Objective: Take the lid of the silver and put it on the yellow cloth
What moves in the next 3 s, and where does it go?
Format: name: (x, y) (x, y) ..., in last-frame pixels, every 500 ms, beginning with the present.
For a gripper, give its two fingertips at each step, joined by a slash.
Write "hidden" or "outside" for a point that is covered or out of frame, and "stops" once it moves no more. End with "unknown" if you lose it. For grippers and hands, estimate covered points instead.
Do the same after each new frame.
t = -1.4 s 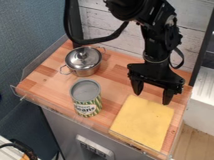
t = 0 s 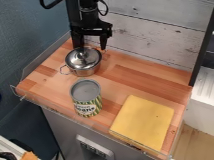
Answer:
silver pot lid: (83, 58) (83, 58) (83, 58) (87, 54) (108, 52) (137, 83) (144, 100)
black robot gripper: (77, 46)/(103, 50) (77, 53)/(96, 56) (78, 57)/(90, 59) (81, 51)/(90, 52) (103, 48)/(113, 50) (132, 78)/(142, 81) (140, 95)/(149, 98)

